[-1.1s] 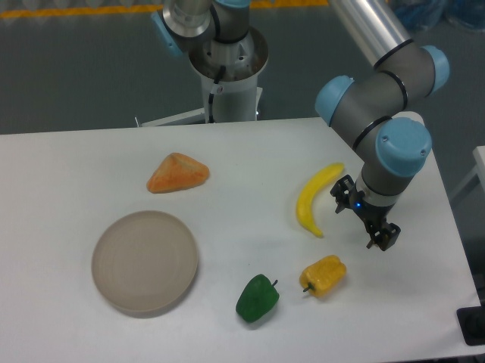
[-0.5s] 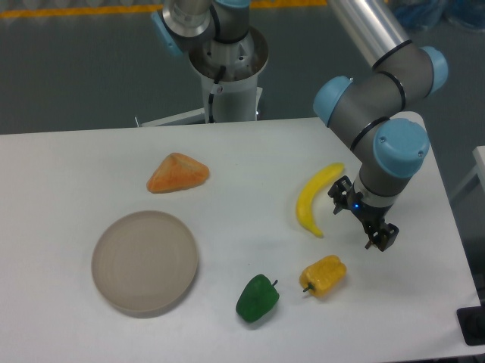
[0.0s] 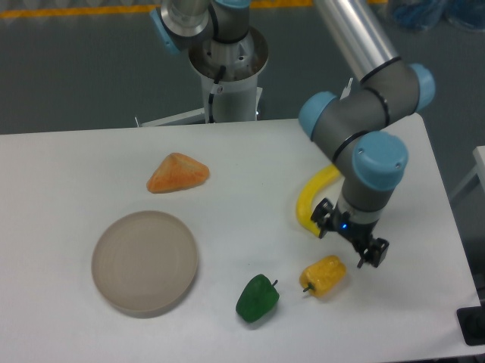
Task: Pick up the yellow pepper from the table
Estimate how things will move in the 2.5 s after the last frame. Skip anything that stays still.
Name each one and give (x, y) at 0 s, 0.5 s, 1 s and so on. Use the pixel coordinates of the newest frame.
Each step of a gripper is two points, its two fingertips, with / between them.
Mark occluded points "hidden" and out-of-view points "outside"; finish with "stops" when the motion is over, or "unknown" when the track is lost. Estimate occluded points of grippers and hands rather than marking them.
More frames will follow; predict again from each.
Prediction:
yellow pepper: (324, 276) (324, 276) (324, 276) (335, 253) (347, 229) (356, 211)
black gripper: (321, 237)/(360, 266) (301, 258)/(339, 287) (297, 263)/(333, 293) (311, 242)/(343, 271) (325, 221)/(352, 248) (336, 205)/(359, 230)

